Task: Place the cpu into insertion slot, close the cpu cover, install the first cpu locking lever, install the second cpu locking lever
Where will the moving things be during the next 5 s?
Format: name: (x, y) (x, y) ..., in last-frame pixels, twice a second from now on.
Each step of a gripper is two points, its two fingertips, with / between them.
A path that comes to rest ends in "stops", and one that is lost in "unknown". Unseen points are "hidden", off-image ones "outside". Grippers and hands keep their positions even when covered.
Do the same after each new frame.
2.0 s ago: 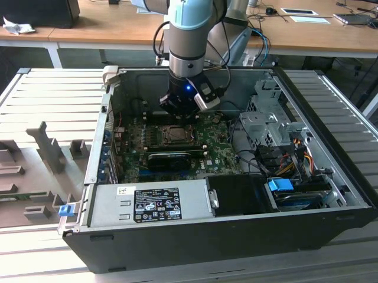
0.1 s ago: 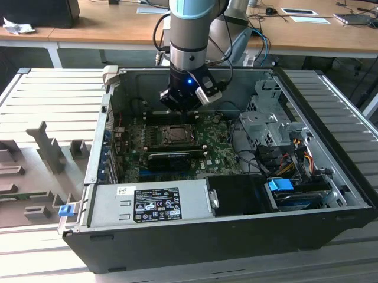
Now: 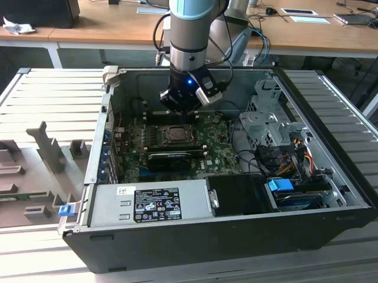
gripper: (185, 125)/(184, 125) (185, 125)/(184, 125) (185, 126)/(184, 126) (185, 126)/(185, 126) (185, 128)/(185, 128) (186, 132)/(186, 132) (187, 126)/(186, 126) (187, 128)/(187, 128) (186, 133)/(186, 133) (186, 138)/(186, 139) (186, 142)/(186, 142)

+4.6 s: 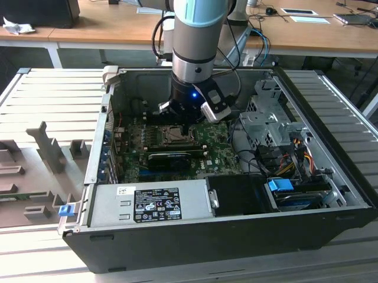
gripper: (186, 139)/(186, 139) (185, 142)/(185, 142) (178, 143)/(178, 143) (174, 145)/(174, 145) (171, 146)/(171, 146) (167, 148)/(167, 148) (166, 151)/(166, 151) stops

